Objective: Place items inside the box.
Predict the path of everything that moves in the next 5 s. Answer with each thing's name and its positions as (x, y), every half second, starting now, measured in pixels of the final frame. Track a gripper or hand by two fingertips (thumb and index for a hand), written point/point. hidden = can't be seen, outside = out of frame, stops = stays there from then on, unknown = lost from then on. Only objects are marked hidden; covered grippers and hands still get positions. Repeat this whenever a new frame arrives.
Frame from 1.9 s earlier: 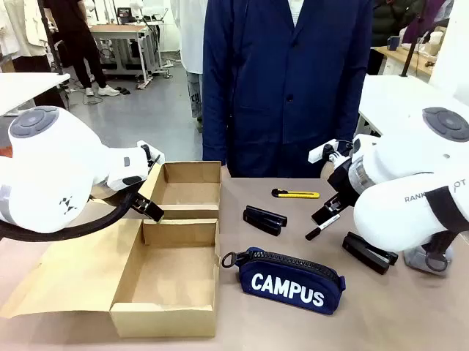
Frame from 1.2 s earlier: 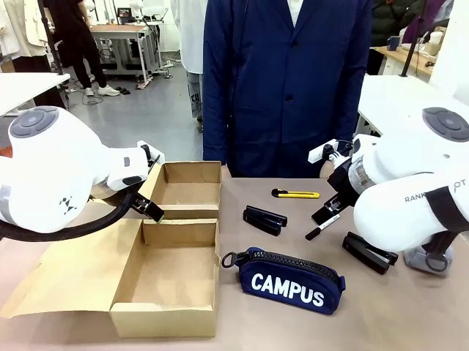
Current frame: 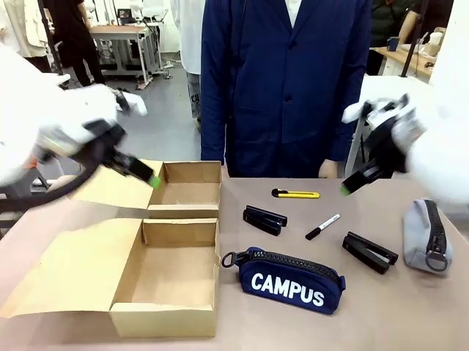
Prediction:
black stapler: (370, 252) (370, 252) (370, 252) (370, 252) (370, 252) (360, 231) (349, 209) (339, 187) (280, 189) (222, 191) (176, 193)
hand on the left: (229, 181)/(223, 188) (231, 181)/(224, 188) (231, 181)/(224, 188) (229, 181)/(223, 188) (229, 181)/(223, 188) (239, 174)/(236, 181) (250, 167)/(249, 175) (261, 161)/(262, 168) (234, 173)/(228, 179) (206, 185)/(194, 190) (185, 195)/(166, 199)
hand on the right: (320, 178)/(326, 187) (318, 178)/(325, 187) (317, 178)/(324, 187) (314, 176)/(319, 185) (308, 165)/(302, 175) (316, 169)/(318, 183) (324, 173)/(333, 190) (333, 177)/(349, 197) (332, 177)/(345, 193) (332, 177)/(341, 189) (332, 178)/(338, 186)
robot's left gripper: (155, 184)/(128, 173) (16, 140)/(15, 159) outside outside stops
robot's right gripper: (371, 176)/(343, 190) outside outside outside outside outside outside outside outside (384, 231)/(389, 249) (353, 254)/(355, 278)

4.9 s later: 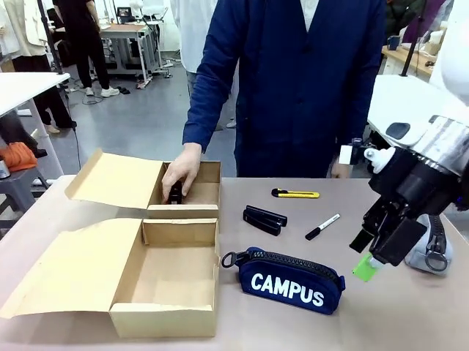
navy CAMPUS pencil case: (290, 282) (290, 282) (290, 282) (290, 282) (290, 282) (292, 281) (298, 281) (282, 281) (251, 282) (221, 282) (217, 271)
yellow utility knife: (295, 194) hidden hidden hidden hidden hidden hidden hidden hidden hidden (193, 192)
hand on the left: (185, 195)/(166, 199) outside outside outside outside outside (293, 174)/(284, 181) (286, 169)/(277, 176) (274, 160)/(266, 168) (262, 151)/(254, 159) (202, 179)/(196, 192)
robot's right gripper: (353, 252)/(355, 276) (314, 272)/(313, 305) (291, 253)/(285, 283) (294, 256)/(285, 285) (289, 277)/(286, 283) (288, 279)/(287, 281) (291, 277)/(290, 279) (324, 296)/(322, 297) (323, 305)/(321, 305) (221, 270)/(217, 268) (217, 257)/(214, 256)

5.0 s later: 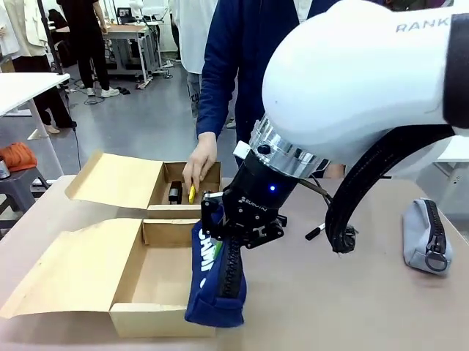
navy CAMPUS pencil case: (217, 271) (167, 257) (156, 272) (159, 270) (160, 269) stops
white marker with black cap: (322, 227) (322, 227) (322, 227) (322, 227) (322, 227) (322, 227) (322, 227) (322, 227) (322, 227) (322, 227) (311, 197)
hand on the left: (202, 179)/(196, 192) outside outside outside outside outside outside outside (237, 179)/(230, 186) (239, 178)/(232, 186) (258, 167)/(255, 180)
hand on the right: (324, 178)/(331, 186) (322, 178)/(328, 186) outside outside outside (309, 179)/(315, 186) outside outside (317, 168)/(320, 178) (319, 189)/(322, 205) (309, 178)/(311, 189)
robot's right gripper: (217, 257)/(214, 256) (172, 241)/(169, 240) (160, 257)/(157, 256) (162, 269)/(159, 269) (176, 271)/(146, 264) (182, 271)/(143, 263) (180, 259)/(139, 250) (208, 243)/(160, 227) (209, 227)/(164, 207) (314, 197)/(287, 154) outside

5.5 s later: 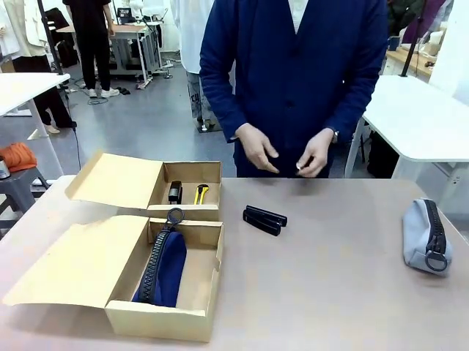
white marker with black cap: (299, 167) (256, 155) (185, 195) stops
hand on the left: (277, 156)/(278, 173) (264, 148)/(267, 159) (196, 190)/(185, 196) (224, 180)/(217, 187) (241, 174)/(236, 181) outside outside outside outside outside (268, 140)/(264, 153)
hand on the right: (298, 166)/(300, 173) (295, 156)/(289, 162) (325, 178)/(331, 186) (315, 178)/(321, 186) (309, 178)/(316, 186) (309, 178)/(316, 186) (309, 178)/(316, 186) outside outside outside outside
robot's right gripper: outside outside outside outside (459, 144)/outside (297, 195)/(286, 167) (314, 220)/(291, 212) (309, 215)/(280, 235) (273, 233)/(249, 260) (277, 227)/(251, 251) (286, 224)/(259, 244)

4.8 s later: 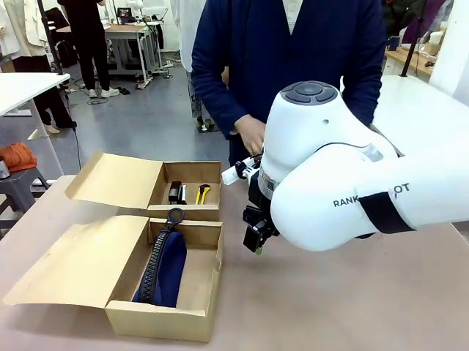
gray pencil case: hidden (280, 152) (222, 166) (200, 179) (200, 187) stops
hand on the left: (270, 146)/(262, 157) (265, 132)/(267, 148) (220, 146)/(208, 149) (206, 163)/(191, 163) (213, 172)/(197, 179) (218, 173)/(202, 188) (207, 132)/(198, 143) outside outside outside outside
hand on the right: outside outside (321, 165)/(325, 173) (325, 177)/(331, 186) (322, 177)/(329, 186) outside outside outside outside outside outside
robot's right gripper: (282, 227)/(255, 250) (301, 225)/(272, 240) (468, 260)/(425, 250) outside (401, 209)/(362, 207) (292, 211)/(261, 223) (291, 211)/(262, 223) (274, 211)/(251, 223) (269, 218)/(250, 231) (266, 220)/(253, 229) (266, 220)/(257, 226)

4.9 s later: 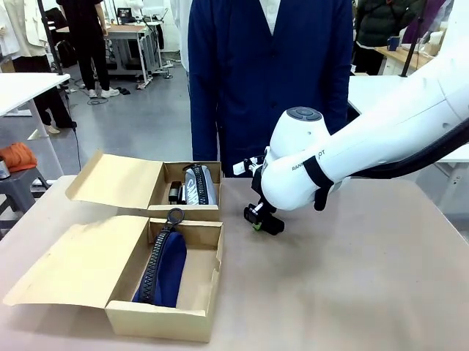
black stapler: (264, 220) (281, 218) (306, 221) (309, 219) (298, 222) (292, 226) (319, 224) (314, 223) (316, 224) (289, 225) (212, 224)
cardboard box with hinged lid: (149, 185) (149, 185) (149, 185) (149, 185) (180, 174) (185, 183) (185, 188) stops
hand on the left: outside outside (215, 169)/(206, 175) (152, 146)/(146, 159) (154, 104)/(144, 132) (215, 143)/(199, 145) (221, 162)/(210, 161) (224, 158)/(213, 162) (228, 166)/(220, 173) (232, 176)/(226, 183) outside
hand on the right: outside outside (248, 142)/(249, 154) (139, 170)/(127, 195) (160, 142)/(133, 175) (202, 170)/(212, 192) (210, 188)/(218, 197) (214, 187)/(222, 194) (255, 181)/(262, 188) (301, 176)/(307, 183) (318, 178)/(325, 186)
robot's right gripper: (265, 221)/(256, 227) (282, 221)/(271, 226) (304, 223)/(291, 225) (306, 221)/(293, 223) (297, 225)/(282, 224) (292, 230)/(276, 229) (317, 229)/(301, 225) (309, 227)/(293, 224) (319, 230)/(303, 226) (305, 229)/(289, 226) (217, 233)/(198, 230)

